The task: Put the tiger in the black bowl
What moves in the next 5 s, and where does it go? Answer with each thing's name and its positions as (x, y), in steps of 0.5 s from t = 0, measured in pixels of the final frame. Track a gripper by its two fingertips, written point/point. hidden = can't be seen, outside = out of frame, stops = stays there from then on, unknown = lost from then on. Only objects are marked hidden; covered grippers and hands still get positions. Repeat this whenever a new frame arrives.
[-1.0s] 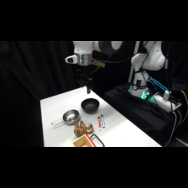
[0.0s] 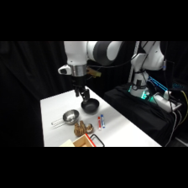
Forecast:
striped plush tiger: (83, 129) (83, 129) (83, 129) (83, 129) (83, 129) (82, 129) (80, 127) (80, 115) (83, 107) (85, 102) (88, 96)
black robot gripper: (85, 104)/(77, 96) (83, 117)/(76, 109) (87, 128)/(79, 120) (88, 132)/(80, 125) (87, 132)/(82, 127) (84, 131)/(82, 128) (82, 128)/(80, 126) (82, 116)/(80, 114) (84, 109)/(82, 107) (87, 103)/(85, 101) (89, 97)/(87, 95)

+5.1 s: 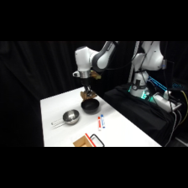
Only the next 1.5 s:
striped plush tiger: (88, 95) (88, 99) (88, 104) (88, 104)
black robot gripper: (89, 96)/(88, 95) (88, 99)/(86, 97) (89, 102)/(86, 98) (90, 101)/(85, 96)

